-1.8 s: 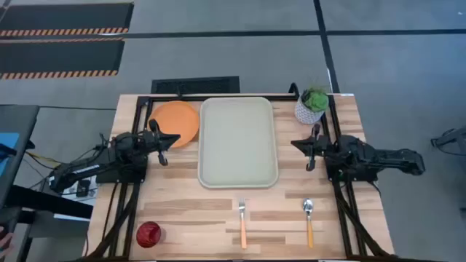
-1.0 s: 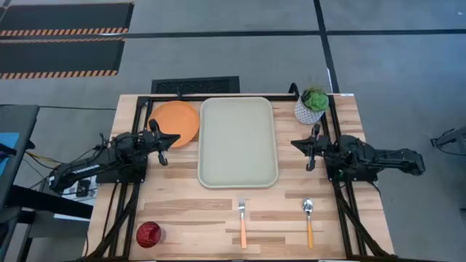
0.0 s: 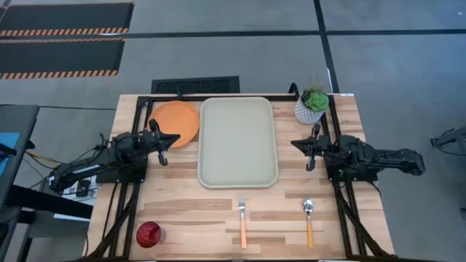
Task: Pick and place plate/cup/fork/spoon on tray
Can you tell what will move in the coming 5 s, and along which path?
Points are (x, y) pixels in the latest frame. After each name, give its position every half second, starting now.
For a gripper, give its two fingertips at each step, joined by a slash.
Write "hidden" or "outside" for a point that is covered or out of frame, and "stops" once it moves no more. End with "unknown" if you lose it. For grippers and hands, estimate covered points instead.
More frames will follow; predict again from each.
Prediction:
robot's left gripper: (180, 136)/(181, 137) (180, 142)/(180, 142) (196, 148)/(196, 148) (202, 150)/(206, 151) (198, 147)/(205, 151) (198, 149)/(205, 151) (200, 148)/(207, 151) (202, 149)/(208, 152) (205, 146)/(207, 147) (207, 142)/(209, 143) (212, 135)/(214, 135)

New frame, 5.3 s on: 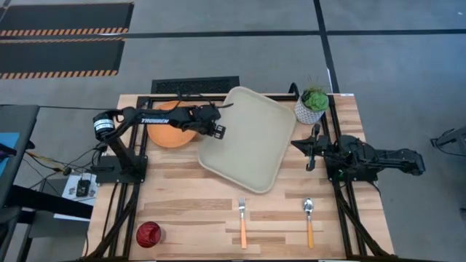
beige tray: (248, 139) (241, 131) (240, 133) (245, 140) (250, 147) (250, 148) (250, 149) (249, 150) (246, 151) stops
robot's left gripper: (212, 128)/(213, 129) (208, 114)/(209, 114) (214, 104)/(215, 105) (226, 105)/(226, 106) (236, 109)/(236, 110) (239, 112)/(239, 113) (239, 112)/(239, 113) (238, 114)/(238, 115) (236, 114)/(236, 116) stops

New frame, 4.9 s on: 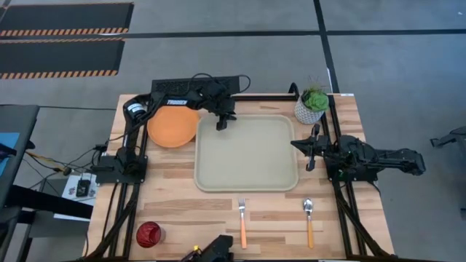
orange plate: (173, 124) (173, 124) (173, 124) (173, 124) (173, 124) (173, 124) (173, 124) (173, 124) (173, 124) (173, 123) (181, 117)
robot's left gripper: (236, 116)/(236, 119) (237, 113)/(237, 117) (237, 118)/(237, 119) (221, 137)/(221, 137) (218, 142)/(218, 142) (221, 146)/(221, 146) (223, 144)/(223, 144) (205, 137)/(205, 137) (186, 138)/(189, 143) (184, 140)/(185, 144) (190, 128)/(190, 128)

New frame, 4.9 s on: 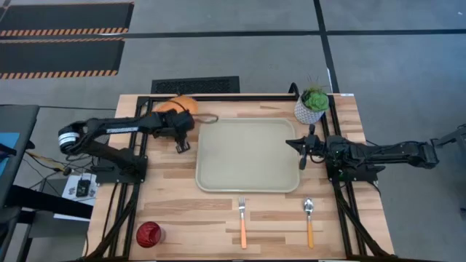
orange plate: (174, 115) (226, 130) (242, 140) (247, 146) (248, 149) (247, 151) (247, 151) (247, 151) (247, 151) (247, 151) (242, 151)
robot's left gripper: (185, 131)/(185, 131) (225, 148)/(225, 148) (243, 164)/(243, 164) (245, 169)/(245, 169) (245, 175)/(245, 176) (245, 170)/(244, 175) (225, 162)/(225, 163) (189, 152)/(189, 152) (188, 147)/(188, 147) (193, 150)/(193, 150) (192, 152)/(192, 152)
robot's right gripper: (286, 142)/(286, 142) (286, 142)/(286, 141) (286, 143)/(286, 142) (286, 144)/(286, 143) (286, 144)/(286, 144) (286, 145)/(287, 144) (289, 145)/(289, 145) (291, 149)/(291, 148) (303, 149)/(303, 148) (301, 149)/(301, 149) (293, 150)/(293, 150)

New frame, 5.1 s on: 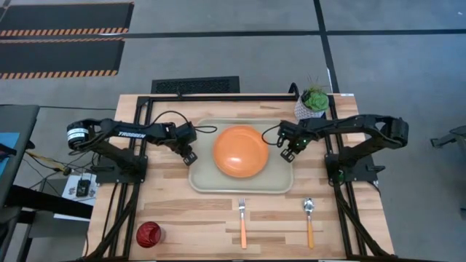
robot's left gripper: (191, 152)/(191, 152) (188, 155)/(188, 155) (188, 158)/(188, 158) (186, 157)/(186, 157) (186, 159)/(186, 159) (184, 158)/(184, 158) (178, 154)/(178, 154) (183, 161)/(183, 161) (180, 191)/(180, 191) (165, 220)/(165, 220) (160, 245)/(168, 250)
robot's right gripper: (292, 151)/(292, 150) (290, 151)/(290, 151) (289, 152)/(289, 152) (287, 154)/(287, 153) (286, 153)/(287, 153) (285, 153)/(286, 153) (288, 154)/(288, 153) (285, 144)/(285, 144) (271, 151)/(271, 151) stops

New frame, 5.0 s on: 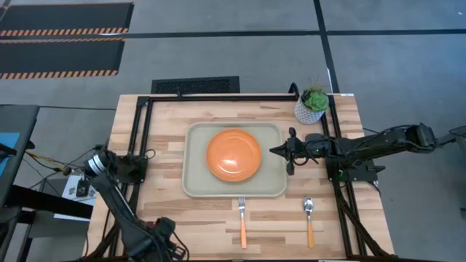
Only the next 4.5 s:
red cup: (149, 234) (150, 234) (150, 233) (166, 207) (195, 148) (206, 120) (203, 125) (200, 130) stops
robot's left gripper: (160, 245)/(168, 250) (160, 244)/(169, 249) (157, 236)/(165, 240) (171, 224)/(171, 224) (198, 151)/(198, 151) (200, 134)/(200, 134) (202, 136)/(202, 136) (202, 135)/(202, 136) (204, 134)/(204, 136) (205, 127)/(206, 132)

